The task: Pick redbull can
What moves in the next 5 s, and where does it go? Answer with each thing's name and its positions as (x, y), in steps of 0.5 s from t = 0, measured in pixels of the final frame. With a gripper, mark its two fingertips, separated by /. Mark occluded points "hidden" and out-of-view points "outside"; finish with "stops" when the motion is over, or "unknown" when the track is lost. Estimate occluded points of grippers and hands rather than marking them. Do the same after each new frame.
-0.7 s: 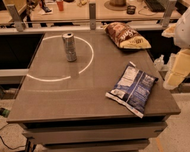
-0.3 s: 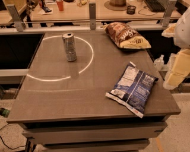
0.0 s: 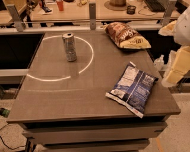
robot gripper: (165, 83)/(160, 32) (157, 76)/(151, 21) (139, 70)/(137, 20) (124, 66)/(120, 23) (112, 61)/(113, 23) (105, 56)/(112, 23) (103, 55)/(112, 22) (97, 56)/(111, 27) (91, 57)/(109, 31) (86, 58)/(107, 35) (80, 58)/(101, 35)

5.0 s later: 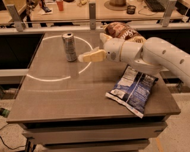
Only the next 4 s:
silver Red Bull can: (69, 47) (69, 47) (69, 47) (69, 47) (69, 47) (69, 47) (70, 47) (71, 44) (72, 36)
robot gripper: (80, 58)/(101, 35) (75, 58)/(95, 36) (71, 57)/(90, 35) (67, 56)/(85, 34) (63, 55)/(80, 33) (60, 54)/(74, 35) (60, 51)/(68, 38) (62, 45)/(66, 37) (63, 36)/(67, 29)

